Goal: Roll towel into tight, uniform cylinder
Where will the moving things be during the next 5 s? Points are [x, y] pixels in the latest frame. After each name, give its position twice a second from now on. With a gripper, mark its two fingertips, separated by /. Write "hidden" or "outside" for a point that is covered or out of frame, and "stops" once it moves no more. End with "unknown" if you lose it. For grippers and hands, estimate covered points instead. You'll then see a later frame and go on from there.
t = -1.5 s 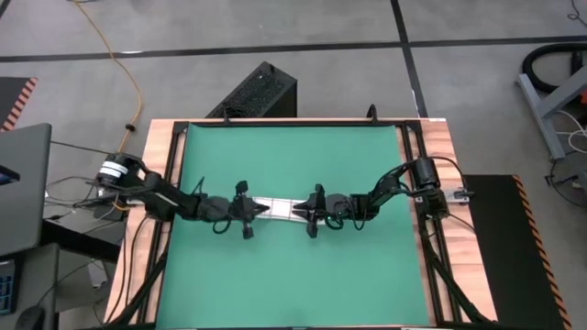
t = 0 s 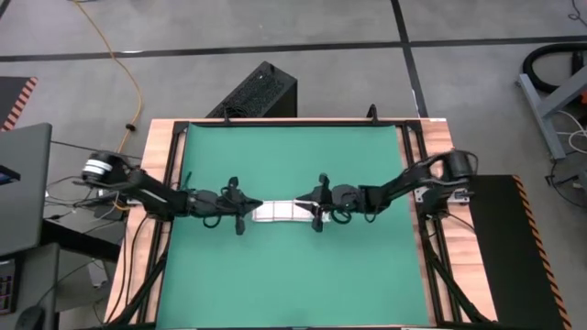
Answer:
robot's left gripper: [264, 203]/[264, 203] [241, 189]/[241, 189] [230, 207]/[230, 207] [230, 213]/[230, 213] [227, 215]/[227, 215] [230, 206]/[230, 206] stops
robot's right gripper: [295, 204]/[296, 198] [328, 196]/[328, 189] [366, 184]/[366, 177] [369, 189]/[369, 183] [367, 193]/[366, 187] stops

